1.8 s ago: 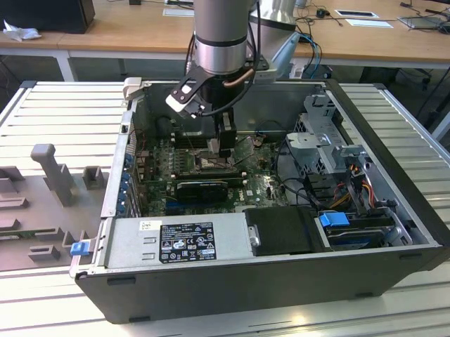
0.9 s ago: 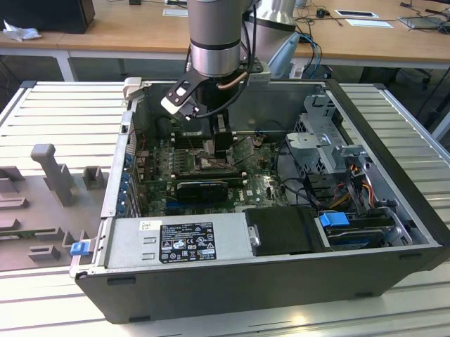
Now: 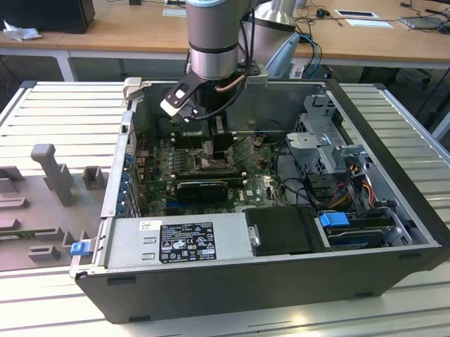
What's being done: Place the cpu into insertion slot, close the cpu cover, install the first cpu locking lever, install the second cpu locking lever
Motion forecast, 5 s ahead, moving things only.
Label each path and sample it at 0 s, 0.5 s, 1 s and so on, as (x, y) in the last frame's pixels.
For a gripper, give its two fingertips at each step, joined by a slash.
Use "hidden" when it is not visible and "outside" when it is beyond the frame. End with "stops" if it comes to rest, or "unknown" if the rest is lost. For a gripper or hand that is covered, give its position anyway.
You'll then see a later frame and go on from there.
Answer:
square silver CPU: (215, 148) (214, 149) (214, 151) (213, 153) (213, 156) stops
gripper: (219, 159)/(216, 144) (217, 159)/(215, 144) (216, 160)/(214, 146) (216, 163)/(213, 148) (215, 167)/(213, 153) (215, 168)/(214, 154) (215, 169)/(214, 155) (215, 169)/(214, 153) (215, 169)/(214, 151) (215, 166)/(214, 153) (215, 161)/(215, 156)

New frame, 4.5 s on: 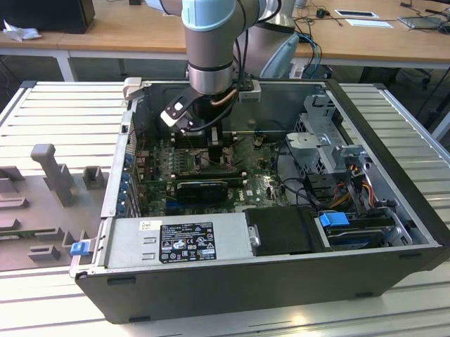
gripper: (215, 166)/(214, 153) (215, 161)/(215, 156) (215, 158)/(215, 158) (215, 157)/(215, 157) (215, 156)/(215, 156) (215, 155)/(215, 155) (218, 155)/(218, 155) (218, 153)/(218, 153) (219, 152)/(219, 152) stops

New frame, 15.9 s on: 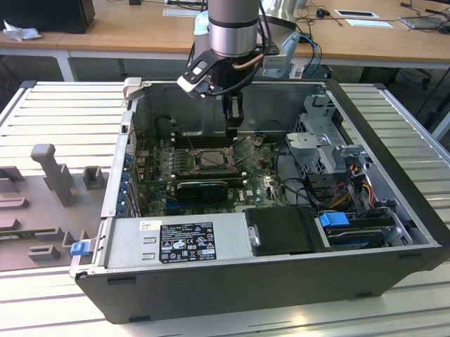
gripper: (231, 137)/(231, 137) (232, 137)/(232, 137) (233, 137)/(233, 137) (234, 137)/(234, 137) (235, 137)/(235, 137) (237, 137)/(237, 137) (239, 137)/(239, 137) (240, 137)/(240, 137) (242, 137)/(242, 137) (244, 137)/(244, 137) (247, 137)/(247, 137)

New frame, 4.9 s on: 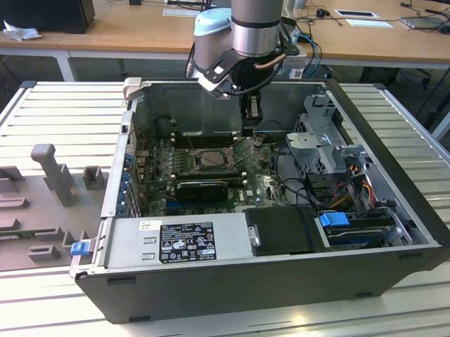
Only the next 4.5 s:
gripper: (247, 137)/(247, 137) (248, 137)/(248, 137) (250, 137)/(250, 136) (252, 137)/(252, 136) (253, 137)/(253, 136) (255, 137)/(255, 136) (258, 137)/(258, 136) (259, 137)/(259, 136) (260, 137)/(260, 136) (263, 136)/(262, 136)

